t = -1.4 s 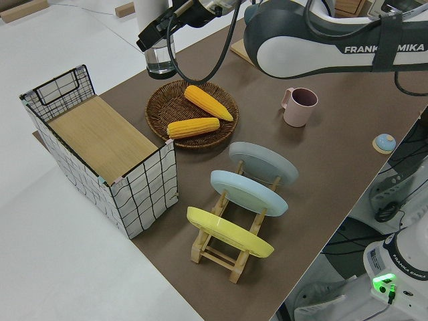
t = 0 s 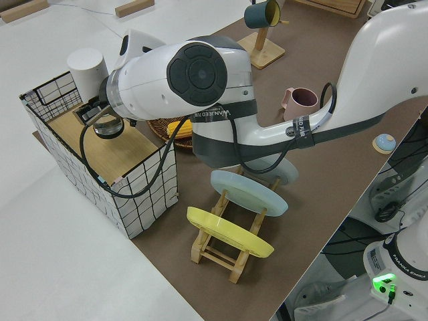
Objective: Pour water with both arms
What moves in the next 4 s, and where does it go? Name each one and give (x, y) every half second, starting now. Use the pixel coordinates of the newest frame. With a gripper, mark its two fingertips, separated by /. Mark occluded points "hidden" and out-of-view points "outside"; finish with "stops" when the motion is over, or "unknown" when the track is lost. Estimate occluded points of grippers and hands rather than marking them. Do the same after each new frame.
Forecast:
white bottle with clear base: (96, 93) (95, 102) (93, 110) (93, 114) stops
black robot gripper: (87, 116)/(84, 101) (86, 126)/(83, 110) (84, 135)/(81, 120) (85, 139)/(78, 124) (86, 140)/(74, 124) (102, 134)/(87, 117) (134, 118)/(120, 102) (168, 100)/(155, 85) (229, 50)/(221, 32)

